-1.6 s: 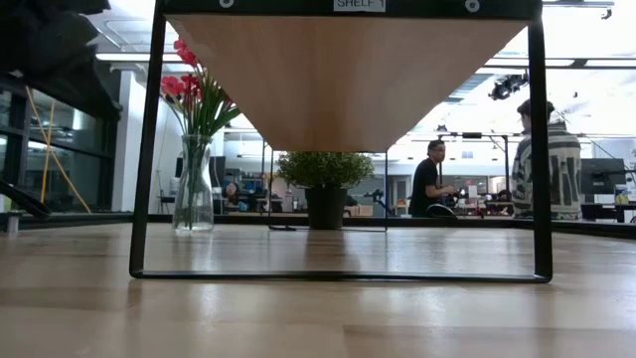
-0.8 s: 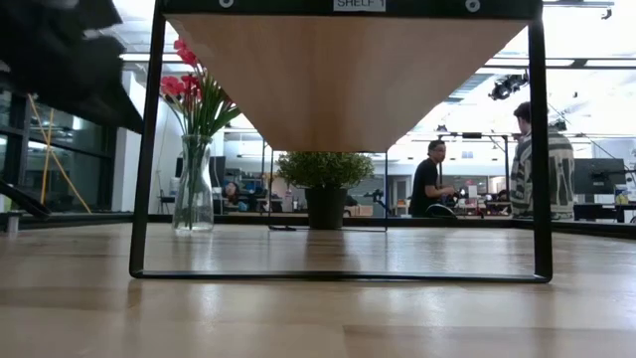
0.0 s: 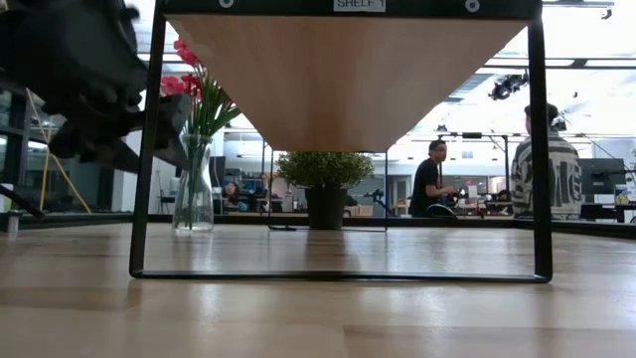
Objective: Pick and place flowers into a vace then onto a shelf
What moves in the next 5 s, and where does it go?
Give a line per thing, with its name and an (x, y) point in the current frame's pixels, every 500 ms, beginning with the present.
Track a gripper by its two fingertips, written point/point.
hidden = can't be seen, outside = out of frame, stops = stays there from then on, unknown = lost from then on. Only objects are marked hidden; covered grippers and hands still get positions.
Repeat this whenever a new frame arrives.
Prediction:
robot's left gripper: (155, 167)/(195, 159) (166, 149)/(201, 141) (168, 149)/(205, 145) (179, 155)/(215, 152) (178, 158)/(214, 158) (180, 157)/(216, 156) (187, 159)/(223, 159) (186, 156)/(222, 157) (183, 161)/(220, 162) stops

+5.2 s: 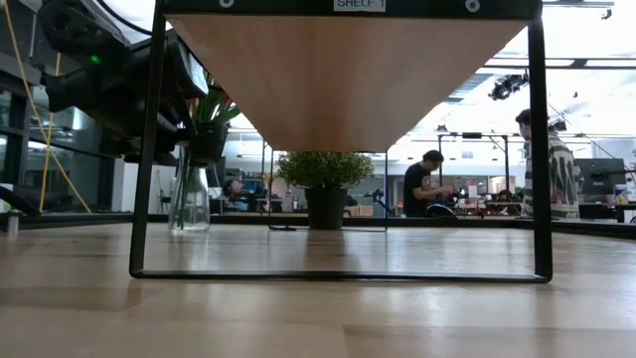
glass vase with red flowers: (196, 140) (195, 140) (194, 140) (196, 135) (191, 112) (189, 61) (202, 18) hidden hidden hidden hidden
robot's left gripper: (182, 159)/(219, 160) (186, 161)/(214, 161) (194, 168)/(213, 168) (201, 167)/(221, 166) (195, 142)/(214, 142) (182, 96)/(200, 91) (205, 38)/(219, 27) (236, 14)/(248, 1) (273, 9)/outside (296, 31)/(302, 15) (319, 47)/(324, 31)

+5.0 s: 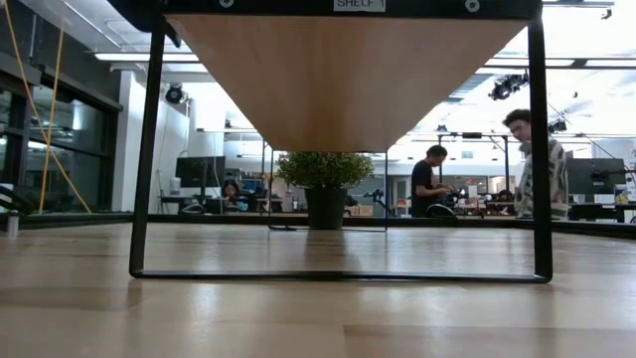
robot's left gripper: (319, 47)/(324, 31) (327, 57)/(333, 42) (327, 62)/(332, 48) (331, 76)/(337, 63) (331, 77)/(337, 64) (330, 84)/(338, 65) (330, 84)/(338, 66) (329, 84)/(338, 65) (328, 87)/(337, 68) (327, 91)/(338, 67) (320, 102)/(333, 76)

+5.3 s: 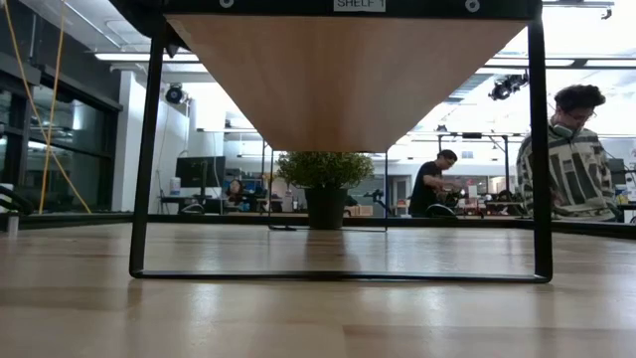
robot's left gripper: (311, 95)/(323, 70) (286, 97)/(297, 75) (247, 83)/(255, 56) (203, 61)/(205, 29) (196, 51)/(186, 6) (191, 55)/(180, 12) (191, 60)/(185, 15) (197, 43)/outside (199, 67)/(176, 24) (198, 71)/(170, 27) (193, 73)/(158, 27)
robot's right gripper: outside outside outside outside outside outside outside/(558, 0) outside outside outside outside

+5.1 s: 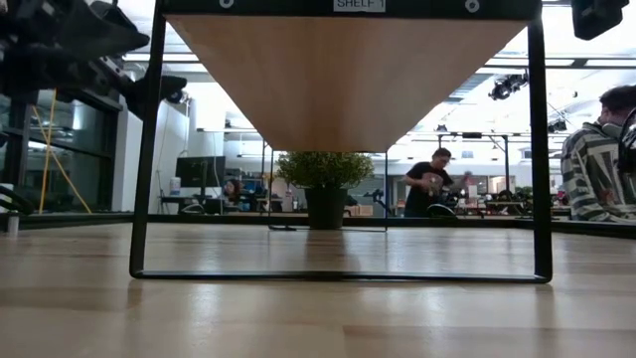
robot's left gripper: (192, 78)/(157, 33) (191, 81)/(156, 36) (191, 82)/(156, 39) (190, 84)/(153, 45) (190, 89)/(153, 53) (189, 97)/(151, 64) (191, 97)/(155, 71) (189, 123)/(165, 89) (177, 153)/(155, 119) (178, 99)/(148, 59) (174, 83)/(138, 40)
robot's right gripper: outside outside outside outside/(521, 18) outside/(515, 25) (551, 13)/(510, 42) (547, 27)/(508, 52) stops

